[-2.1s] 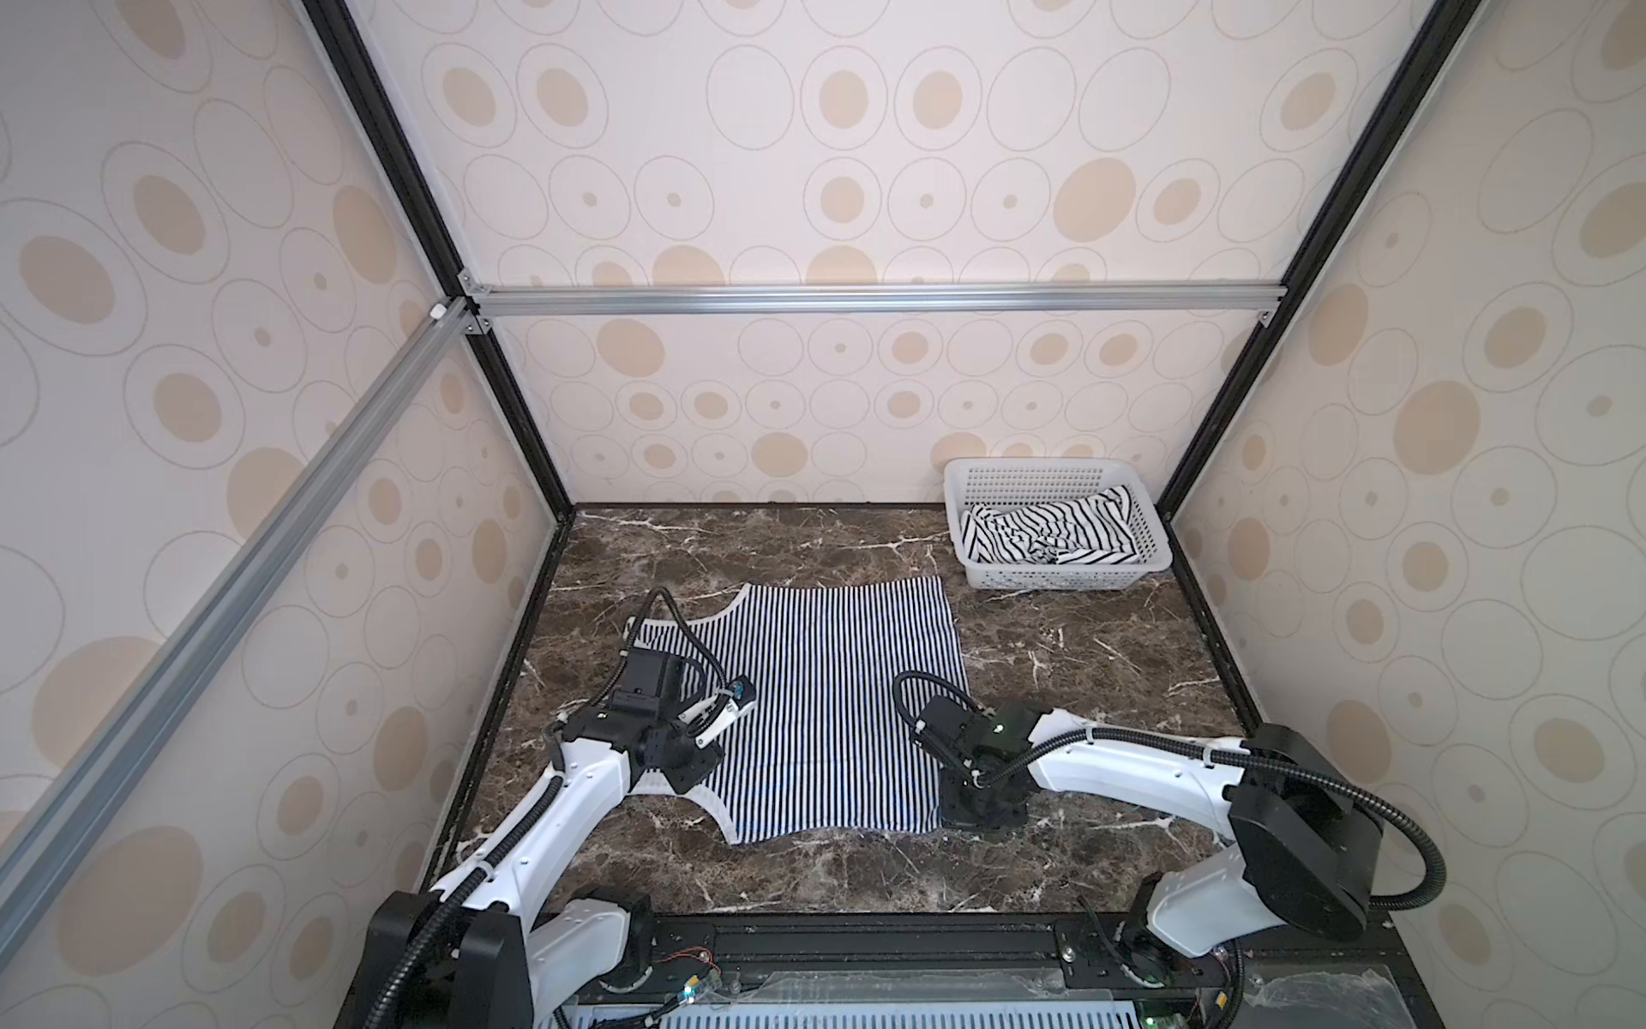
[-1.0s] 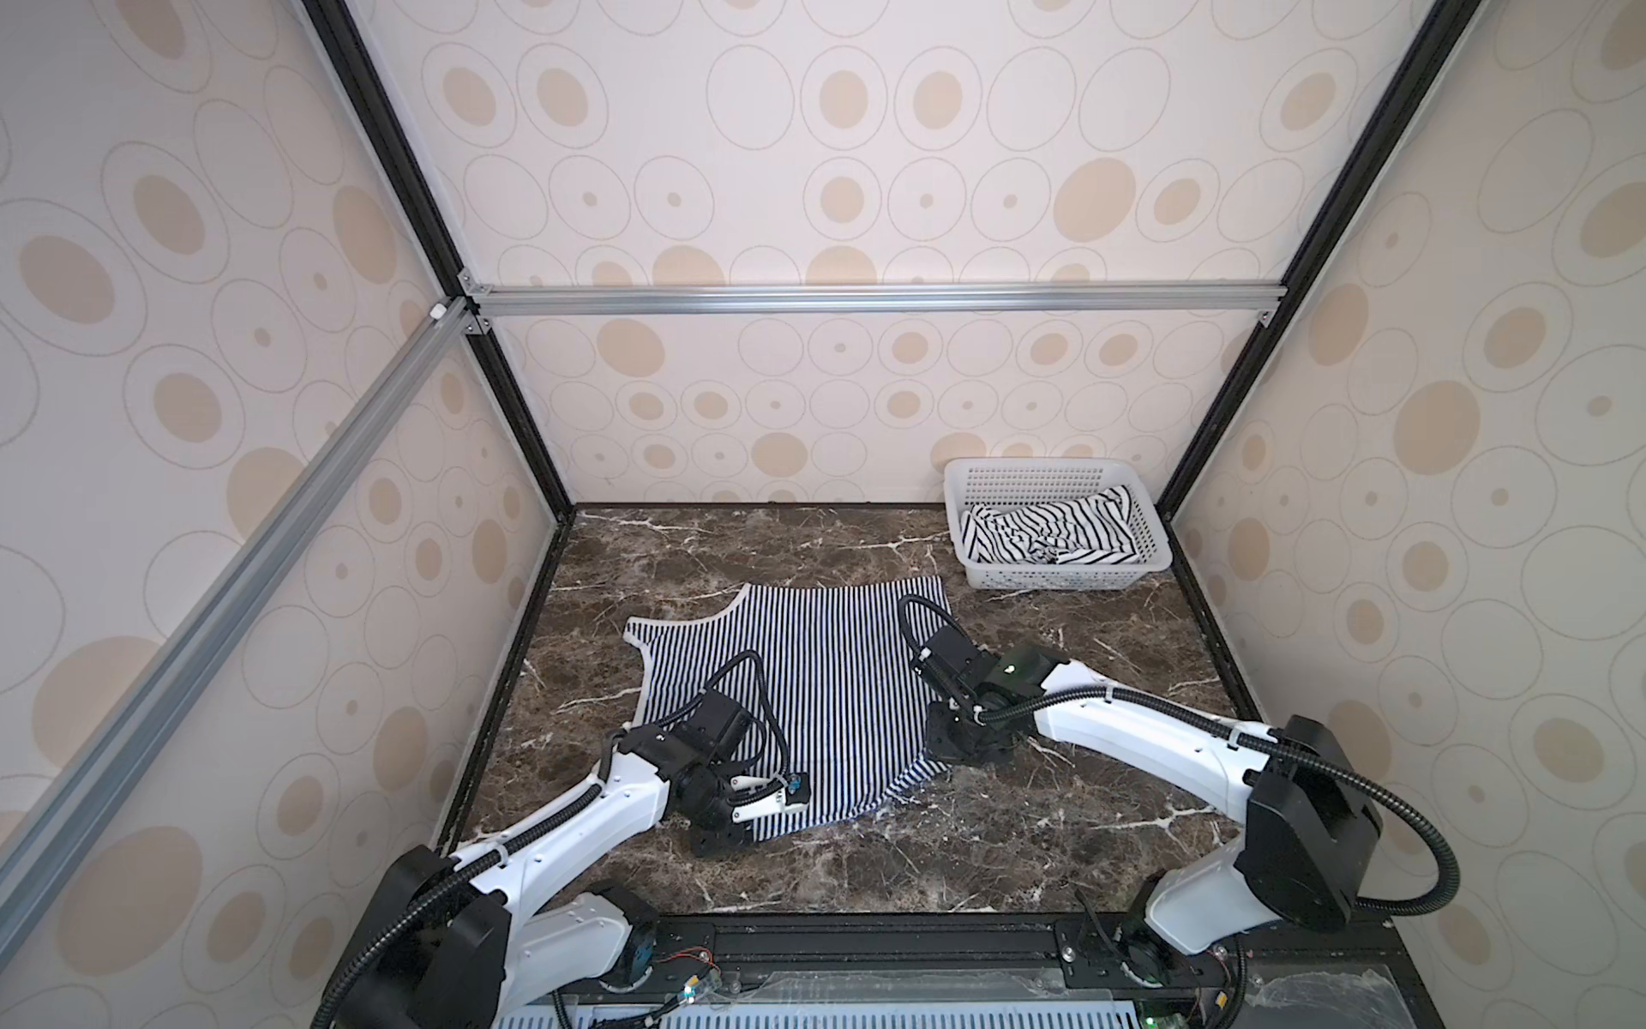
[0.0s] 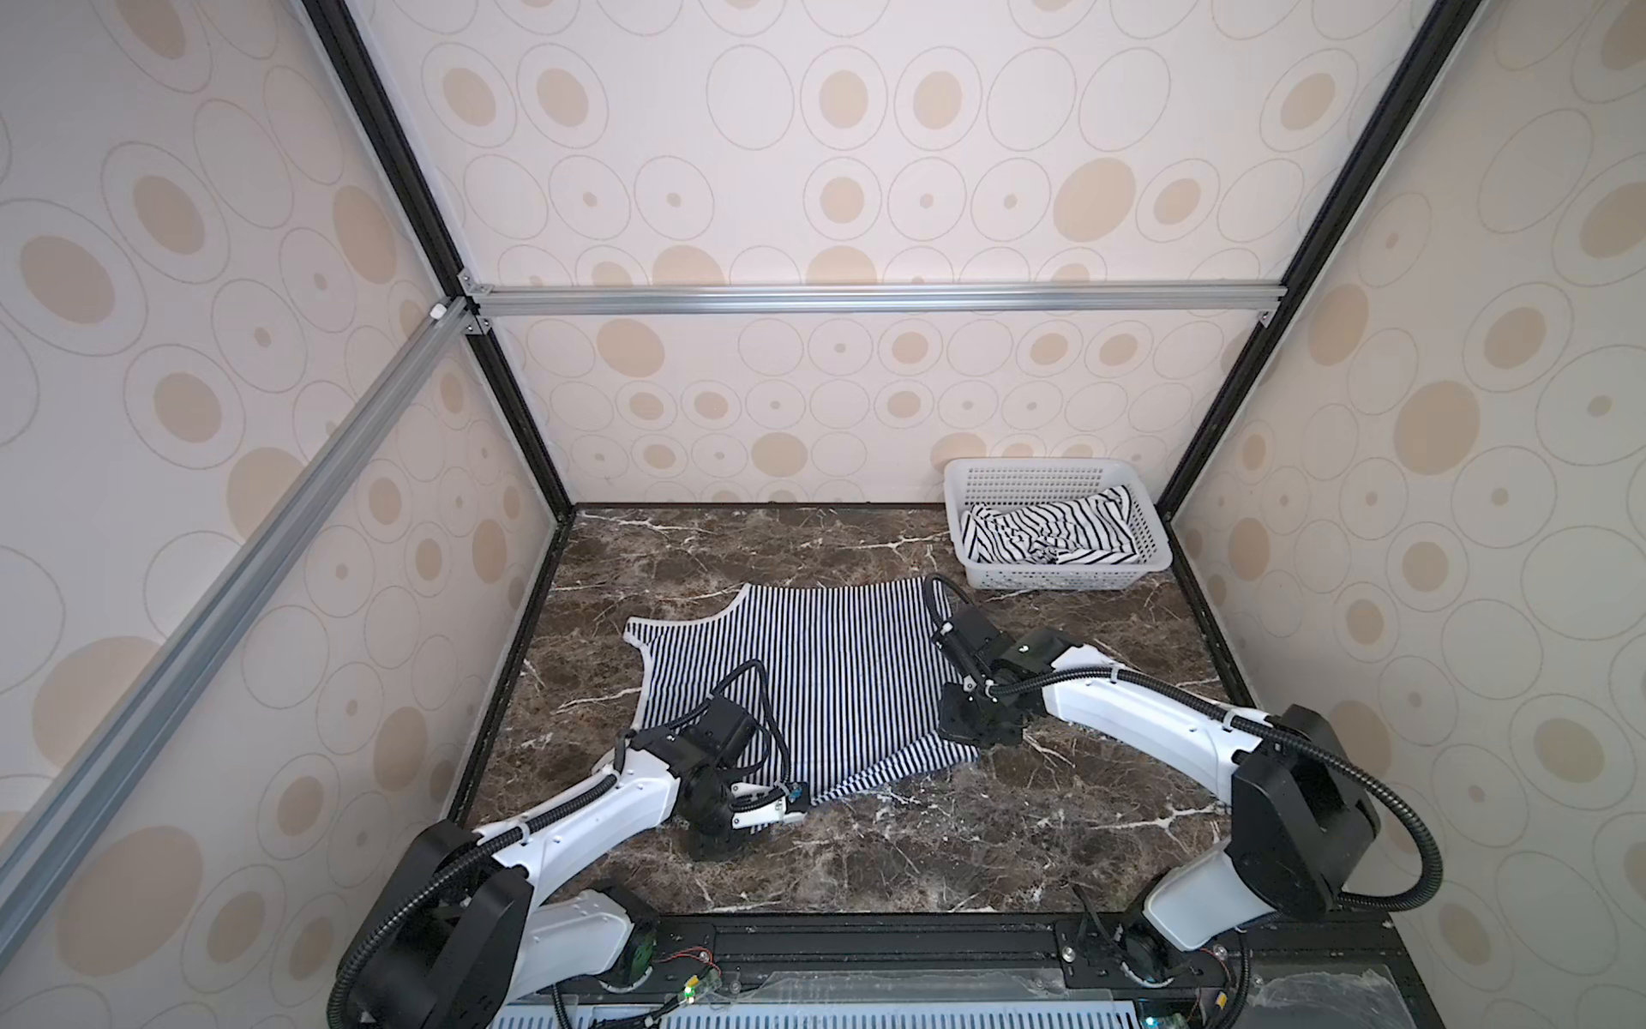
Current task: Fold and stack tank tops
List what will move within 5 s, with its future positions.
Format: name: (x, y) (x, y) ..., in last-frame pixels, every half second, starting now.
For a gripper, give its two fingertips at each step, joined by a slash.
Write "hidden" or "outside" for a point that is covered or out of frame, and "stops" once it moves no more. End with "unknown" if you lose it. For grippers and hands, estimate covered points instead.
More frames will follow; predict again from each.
left gripper: (728, 839)/(717, 844) (733, 821)/(723, 826) (736, 777)/(725, 782) (736, 731)/(725, 736) (737, 715)/(724, 723) (738, 698)/(723, 710) (717, 702)/(703, 716) (683, 719)/(669, 735) (649, 737)/(636, 754) (618, 749)/(607, 765) (637, 739)/(626, 757)
right gripper: (957, 731)/(962, 738) (959, 731)/(964, 738) (962, 700)/(967, 707) (967, 687)/(972, 695) (968, 685)/(975, 694) (969, 683)/(979, 692) (967, 686)/(978, 697) (963, 693)/(974, 704) stops

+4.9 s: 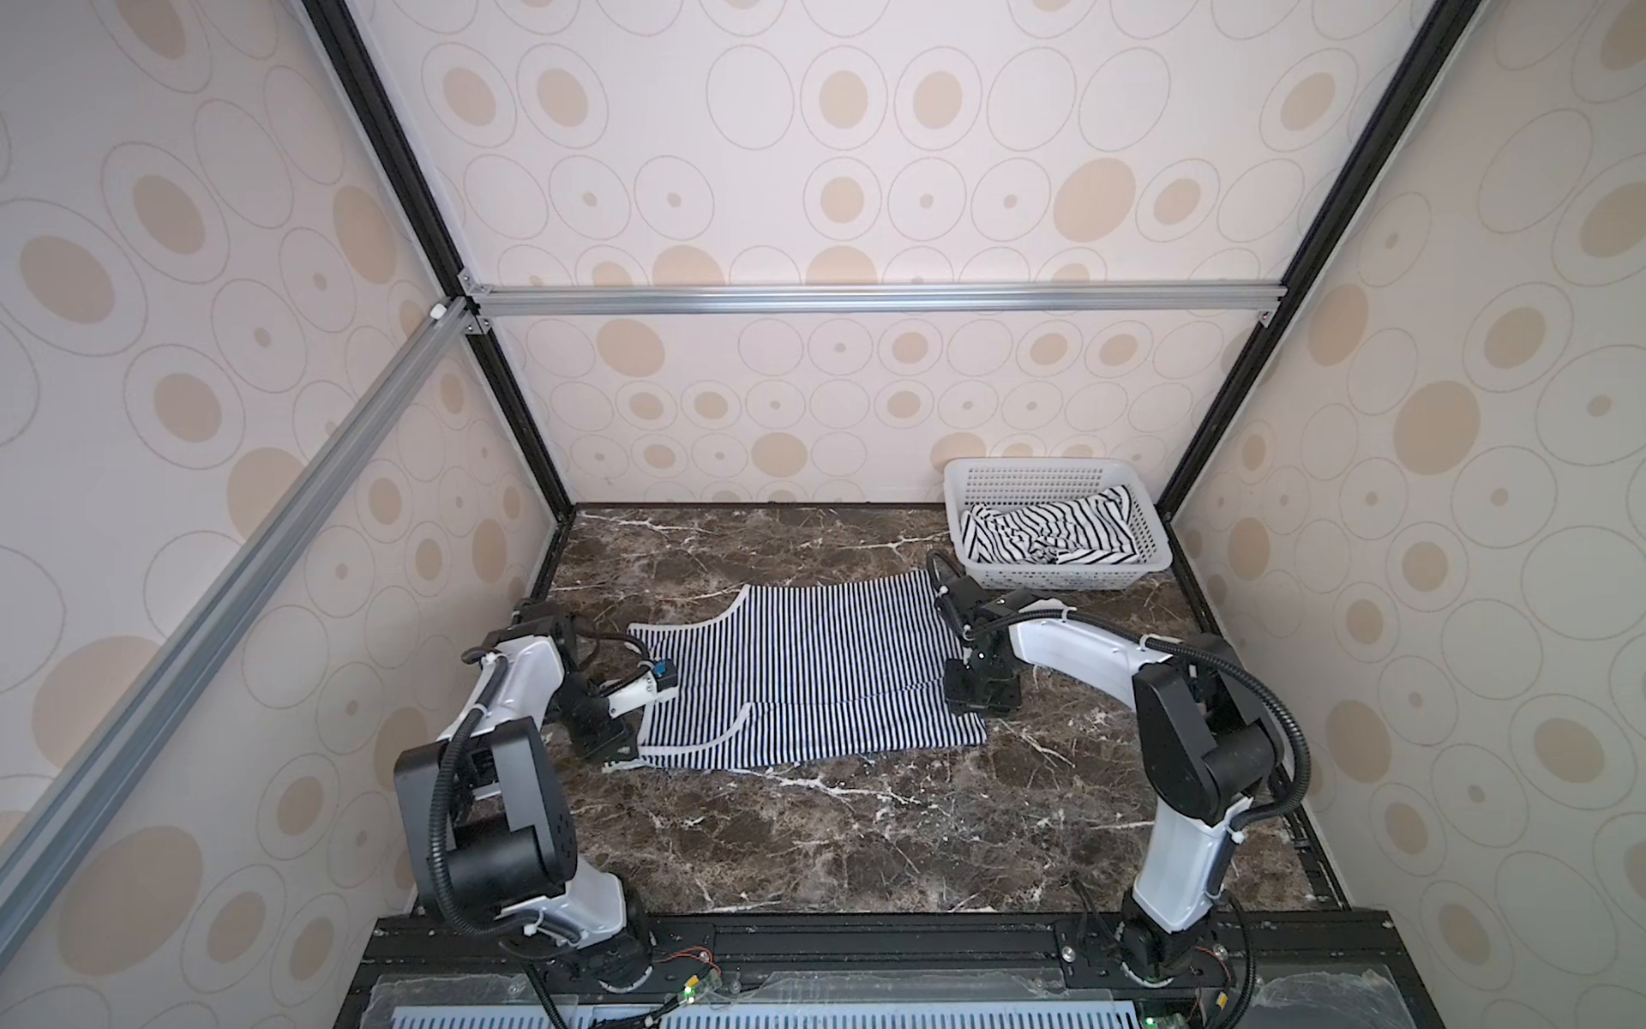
blue-and-white striped tank top: (813, 674) (813, 674) (813, 674) (813, 676) (813, 681) (810, 700) (787, 733) (781, 744) stops
left gripper: (627, 738)/(617, 756) (675, 742)/(663, 760) (679, 747)/(666, 765) (647, 755)/(638, 767) (636, 760)/(629, 771) (617, 769)/(610, 779) (589, 787)/(581, 797) (594, 753)/(583, 769) (635, 682)/(625, 702) (710, 630)/(697, 651) (720, 628)/(710, 648)
right gripper: (959, 697)/(972, 710) (954, 695)/(967, 708) (952, 695)/(964, 707) (954, 709)/(962, 718) (952, 727)/(960, 735) (952, 764)/(959, 772) (941, 821)/(949, 828) (935, 776)/(951, 783) (929, 695)/(949, 702) (926, 653)/(946, 661) (929, 646)/(949, 653)

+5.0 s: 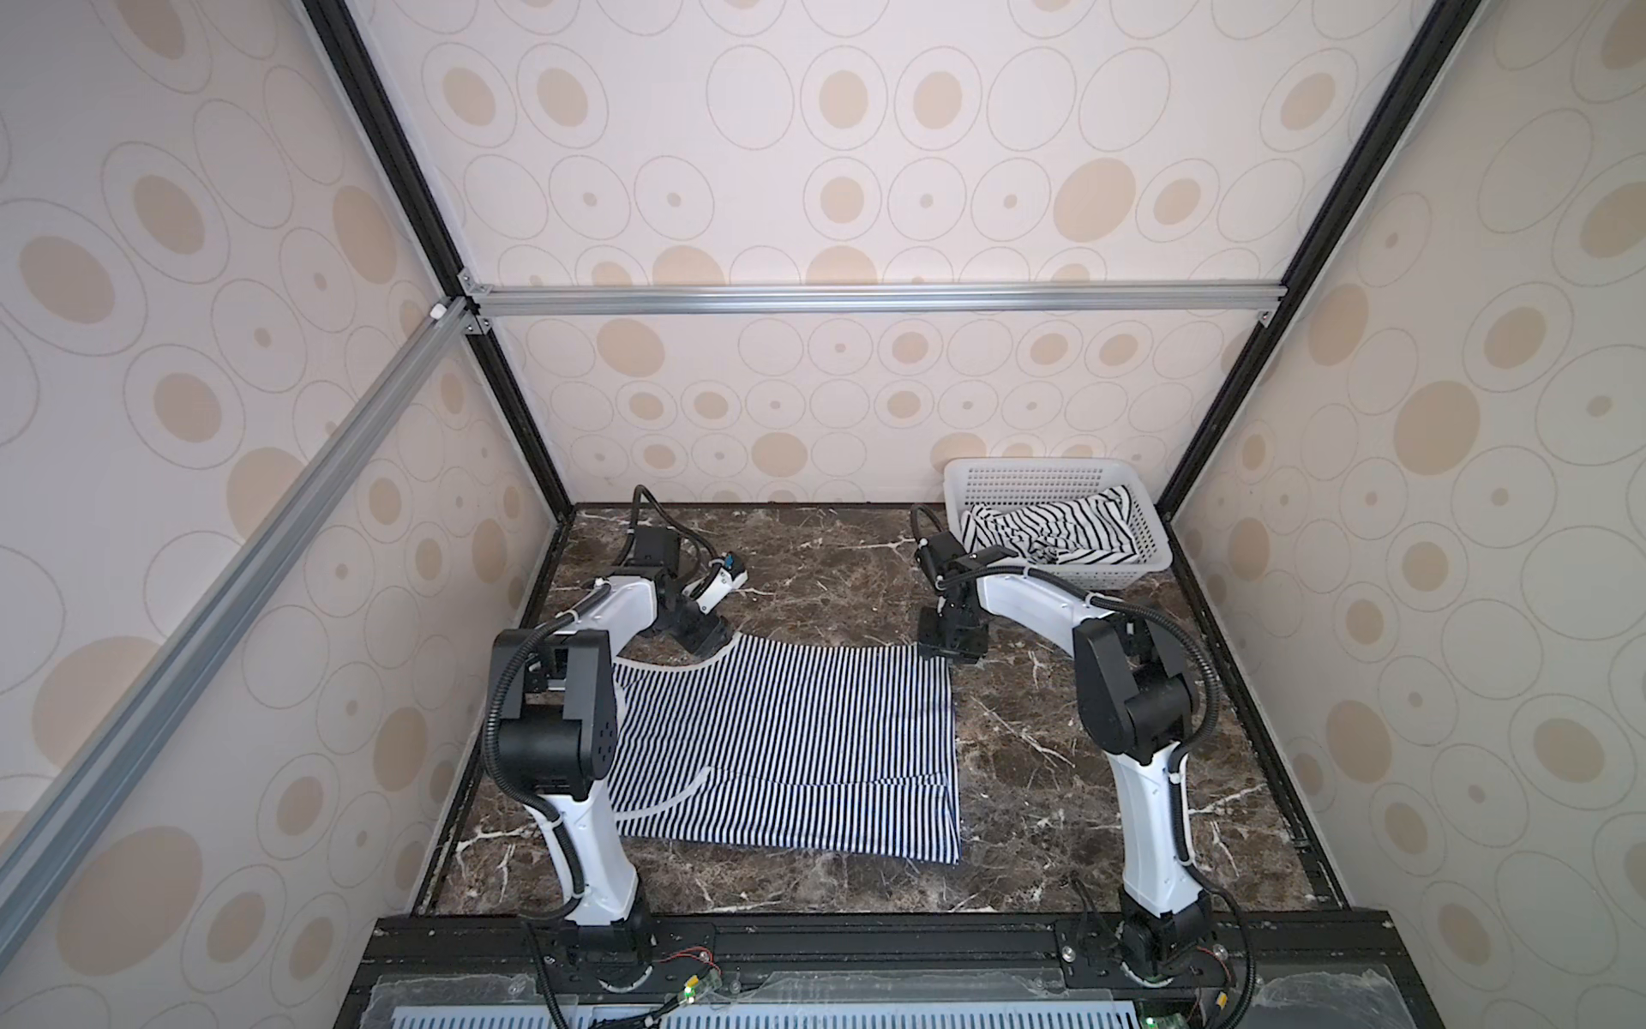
left gripper: (720, 628)/(710, 648) (722, 630)/(712, 650) (725, 630)/(715, 651) (741, 641)/(733, 651) (736, 633)/(728, 643) (725, 641)/(717, 651) (717, 661)/(710, 671) (710, 715)/(702, 725) (708, 741)/(700, 751) (698, 731)/(688, 743) (686, 712)/(674, 727)
right gripper: (929, 646)/(949, 653) (927, 640)/(944, 648) (926, 638)/(936, 646) (926, 648)/(934, 656) (929, 646)/(936, 653) (939, 646)/(946, 653) (941, 666)/(949, 674) (949, 713)/(957, 720) (956, 734)/(963, 742) (947, 742)/(955, 751) (934, 747)/(943, 757)

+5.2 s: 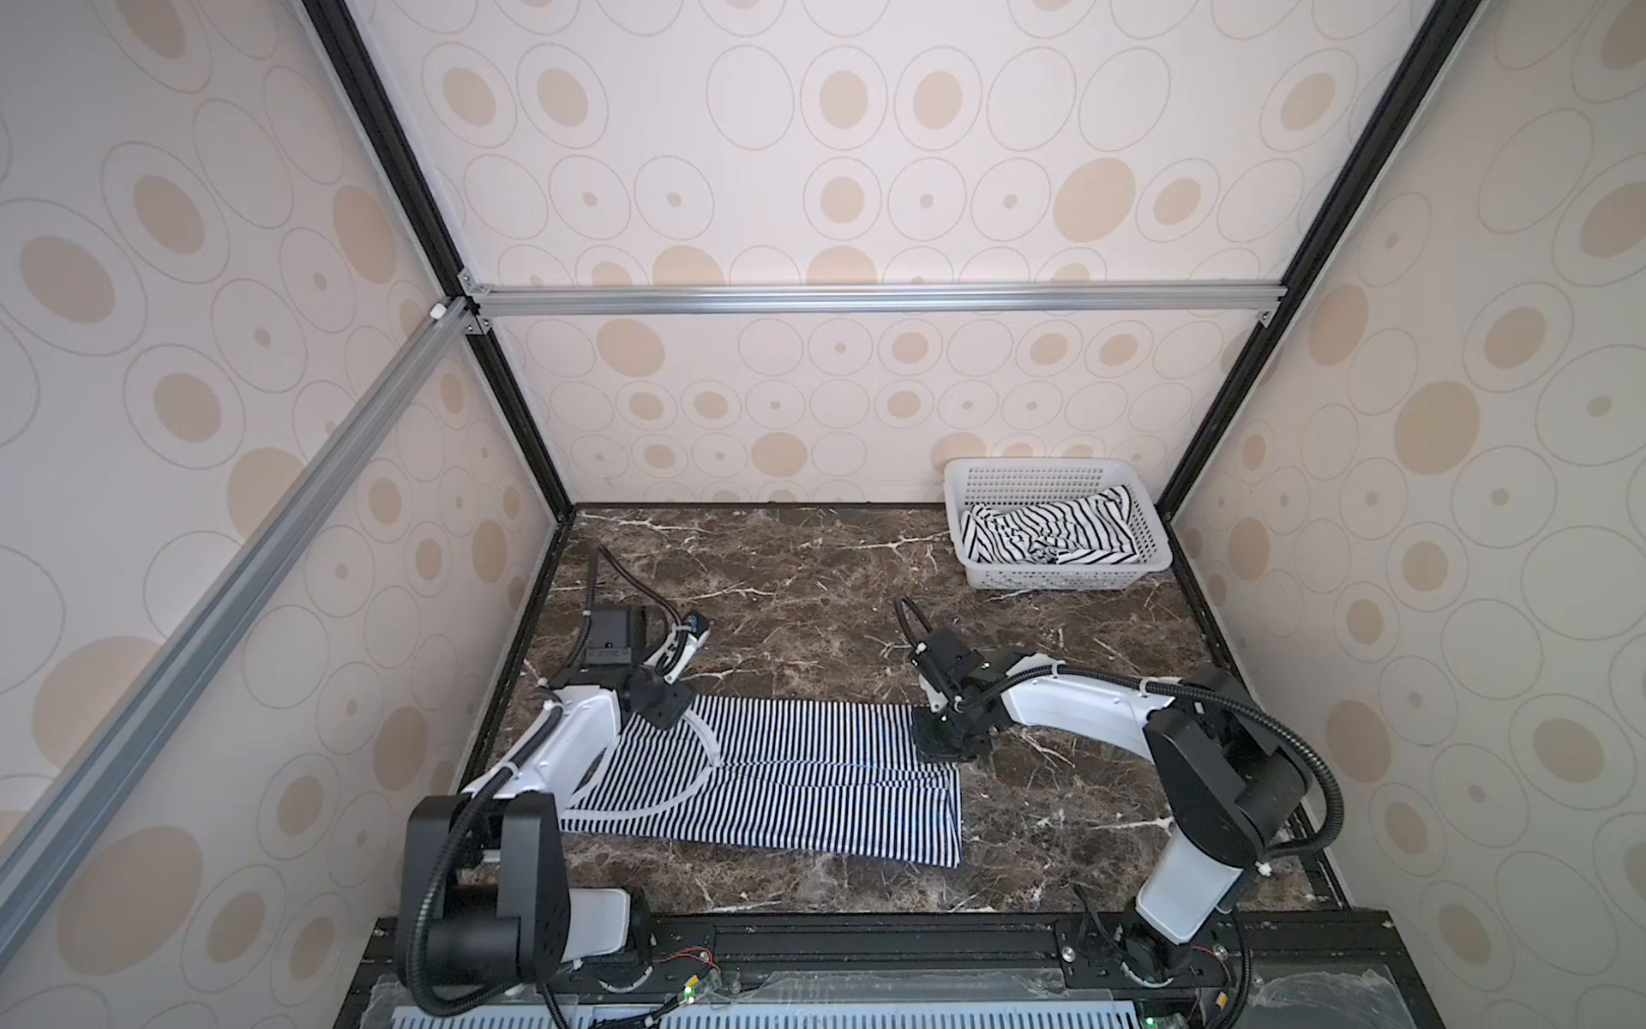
left gripper: (682, 705)/(669, 720) (661, 653)/(648, 666) (646, 661)/(638, 669) (630, 669)/(622, 677) (619, 693)/(609, 704) (629, 716)/(618, 730) (671, 739)/(657, 755) (708, 753)/(692, 771) (720, 739)/(704, 757) (717, 745)/(701, 763) (712, 754)/(697, 772)

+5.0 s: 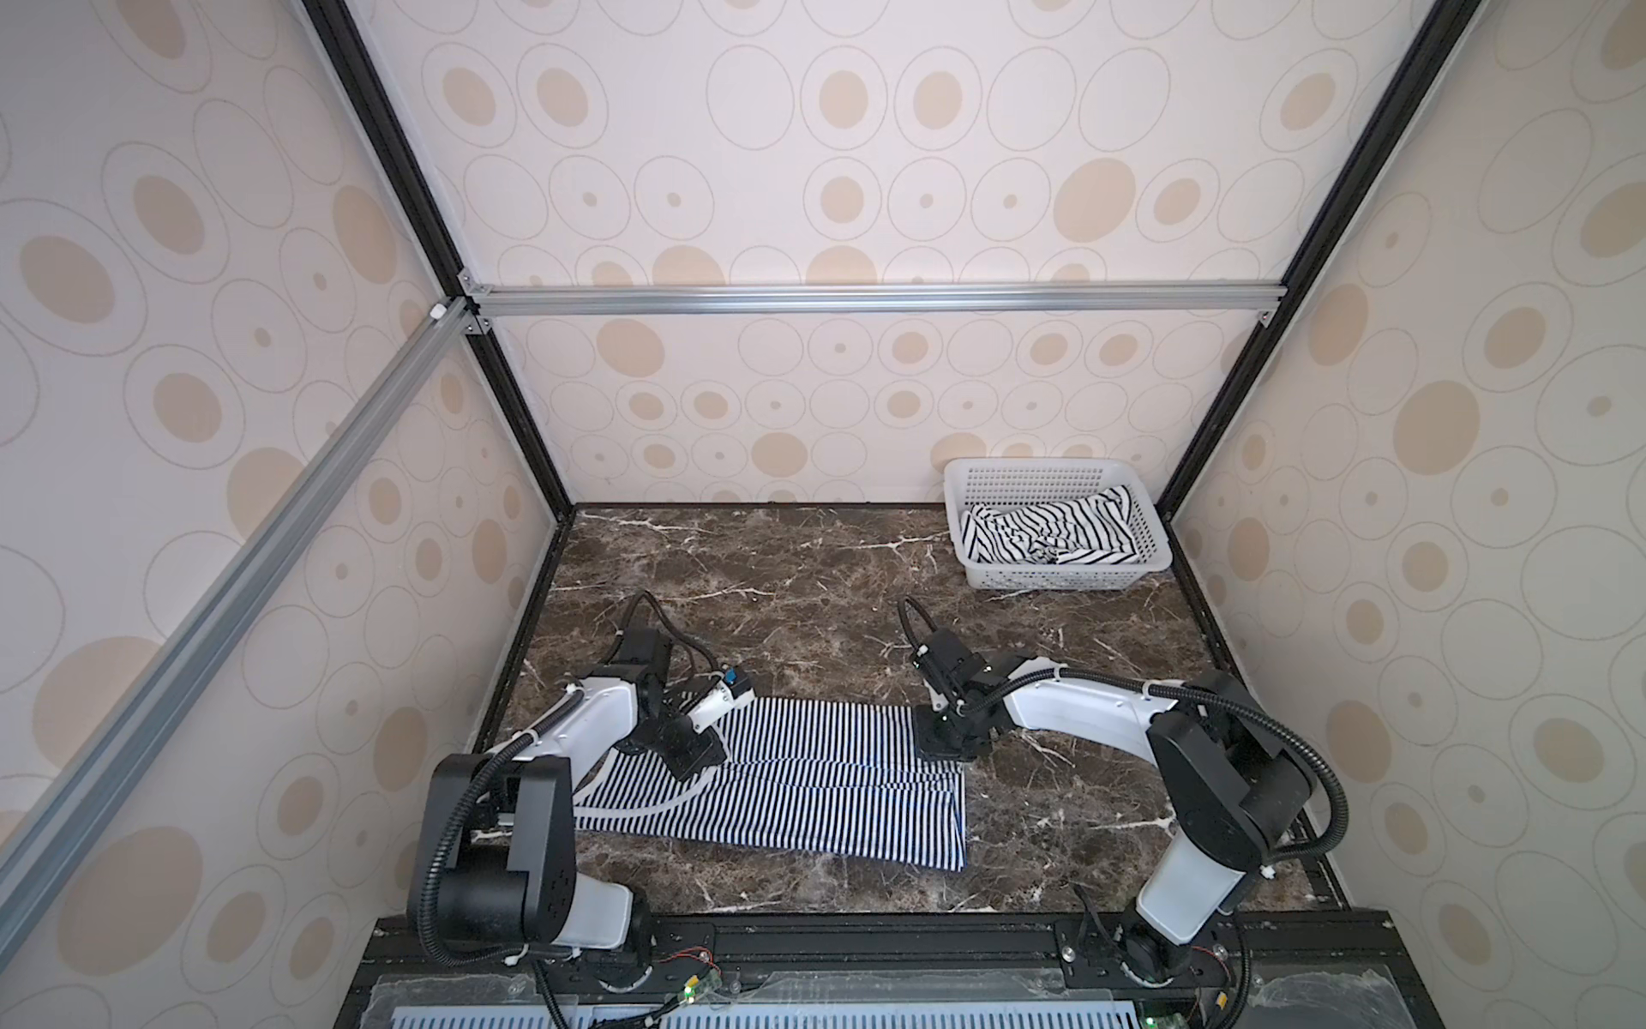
blue-and-white striped tank top: (777, 777) (777, 777) (779, 775) (781, 772) (794, 740) (818, 694) (841, 686) (860, 687) stops
left gripper: (712, 754)/(697, 772) (697, 743)/(682, 759) (689, 763)/(676, 776) (681, 783)/(670, 794) (703, 716)/(693, 727) (758, 617)/(748, 627) (788, 602)/(777, 612) (809, 623)/(795, 634) (811, 692)/(796, 704) (803, 714)/(790, 724) (792, 727)/(778, 739)
right gripper: (929, 749)/(939, 759) (936, 749)/(946, 759) (929, 738)/(939, 748) (918, 730)/(928, 740) (920, 747)/(930, 758) (918, 783)/(929, 793) (905, 796)/(917, 806) (896, 790)/(909, 801) (908, 748)/(921, 758) (896, 778)/(908, 788) (904, 793)/(918, 804)

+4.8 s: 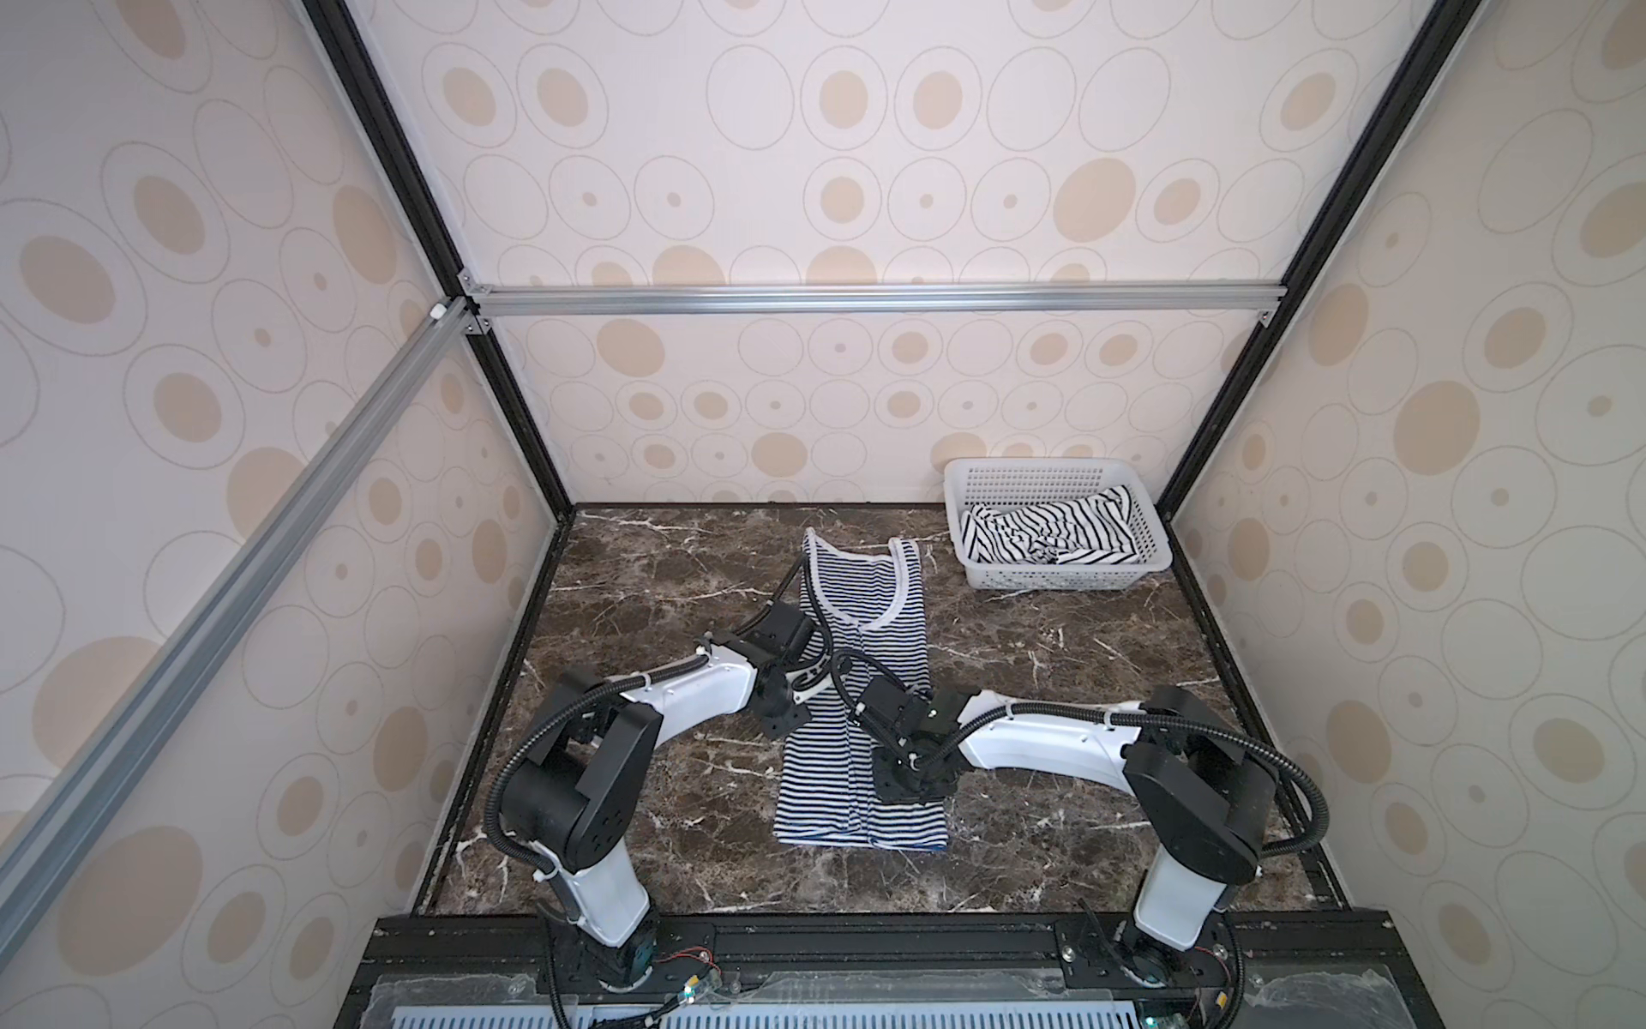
left gripper: (797, 718)/(784, 728) (784, 741)/(769, 756) (777, 754)/(761, 772) (775, 761)/(759, 777) (774, 766)/(759, 783) (782, 797)/(765, 812) (782, 824)/(767, 834) (787, 821)/(774, 828) (782, 831)/(772, 836) (784, 821)/(774, 826) (794, 755)/(785, 763)
right gripper: (890, 790)/(903, 800) (926, 797)/(941, 810) (939, 826)/(954, 839) (941, 833)/(954, 846) (937, 833)/(946, 844) (921, 792)/(927, 801) (918, 750)/(923, 757) (921, 738)/(926, 746) (923, 743)/(929, 751) (939, 756)/(944, 767) (940, 705)/(945, 715)

